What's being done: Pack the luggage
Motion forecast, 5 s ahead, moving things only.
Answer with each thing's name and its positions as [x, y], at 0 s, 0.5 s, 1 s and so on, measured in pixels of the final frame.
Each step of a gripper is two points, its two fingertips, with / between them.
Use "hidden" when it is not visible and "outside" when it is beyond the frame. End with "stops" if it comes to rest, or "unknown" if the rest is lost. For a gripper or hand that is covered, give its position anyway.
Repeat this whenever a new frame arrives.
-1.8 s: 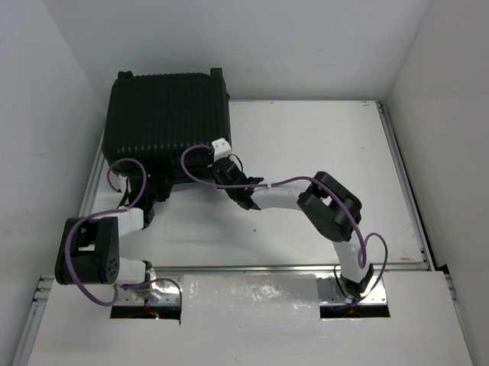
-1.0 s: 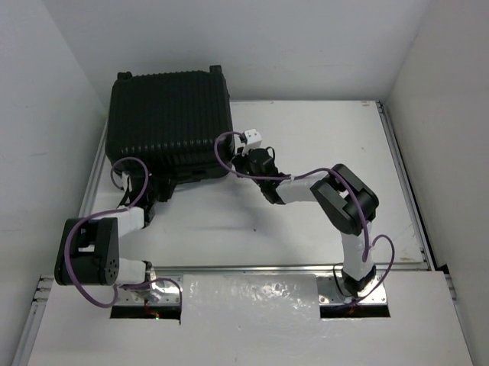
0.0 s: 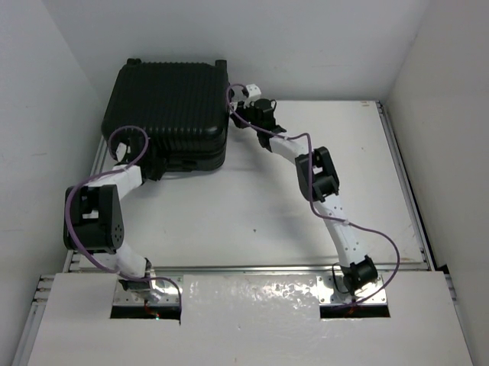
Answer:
black ribbed suitcase: [166, 117] [204, 130] [237, 142] [236, 139] [227, 130] [215, 121] [213, 122] [212, 122] [213, 121] [204, 123] [186, 130]
robot's left gripper: [164, 169]/[165, 167] [198, 177]/[201, 175] [223, 219]/[223, 219] [183, 201]/[200, 191] [166, 174]/[184, 161] [151, 146]/[170, 126] [184, 187]/[190, 168] [198, 179]/[198, 169] [203, 173]/[204, 167] [207, 171]/[207, 169] [146, 169]/[146, 167]
robot's right gripper: [233, 114]/[236, 113] [280, 143]/[302, 143] [309, 151]/[334, 153] [310, 165]/[336, 166] [280, 162]/[304, 155] [249, 180]/[268, 166] [278, 170]/[301, 163] stops

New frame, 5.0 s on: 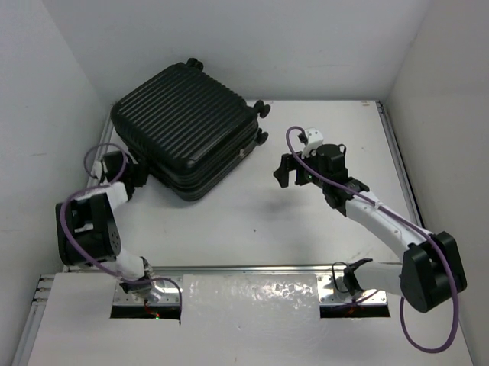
black ribbed suitcase: [186, 130] [184, 129] [181, 128] [203, 129] [233, 132] [235, 132] [235, 131] [236, 130] [236, 129] [236, 126] [241, 117]
robot's left gripper: [146, 169]/[146, 167] [113, 157]/[118, 138] [120, 154]/[125, 136] [142, 145]/[150, 131] [168, 152]/[177, 138] [166, 155]/[173, 142] [176, 157]/[181, 149] [183, 146]/[183, 145] [183, 145]/[183, 144] [182, 144]/[183, 143] [187, 135]/[187, 134]
robot's right gripper: [275, 172]/[298, 165] [262, 148]/[284, 142] [250, 69]/[268, 70] [256, 127]/[261, 131] [284, 117]/[306, 119] [264, 189]/[286, 178] [259, 191]/[279, 181] [261, 198]/[282, 189] [258, 178]/[263, 176] [277, 169]/[277, 169] [298, 152]/[298, 152]

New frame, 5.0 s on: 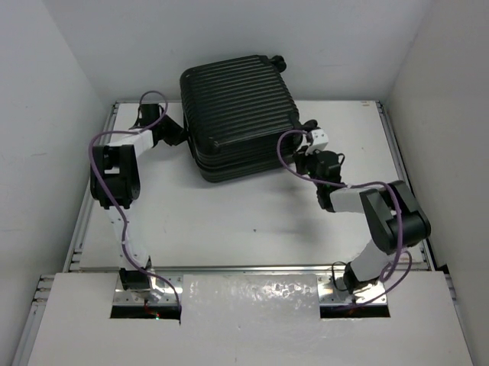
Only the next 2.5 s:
black ribbed suitcase: [241, 117] [241, 114] [234, 111] stops
robot's left gripper: [186, 136]/[187, 135] [186, 131]/[187, 130] [183, 121]/[184, 120] [158, 130]/[171, 115] [85, 114]/[106, 94] [86, 158]/[116, 145]
robot's right gripper: [297, 154]/[297, 154] [299, 134]/[299, 134] [287, 114]/[287, 114] [303, 112]/[324, 114] [338, 114]/[370, 115] [352, 172]/[387, 169]

